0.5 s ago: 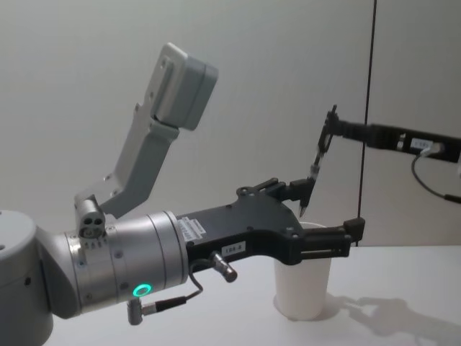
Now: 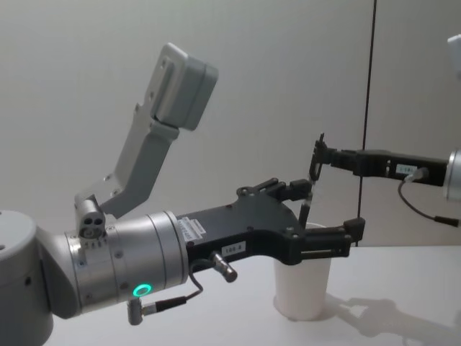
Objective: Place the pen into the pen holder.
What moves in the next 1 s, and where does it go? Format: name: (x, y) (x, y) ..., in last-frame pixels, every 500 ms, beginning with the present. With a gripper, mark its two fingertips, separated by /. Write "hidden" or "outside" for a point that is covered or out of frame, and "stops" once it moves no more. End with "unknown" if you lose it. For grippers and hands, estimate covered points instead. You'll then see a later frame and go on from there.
black pen: (311, 189) (305, 257) (300, 259)
right gripper: (316, 156)/(319, 152) (308, 167)/(323, 163) (303, 172)/(329, 166)

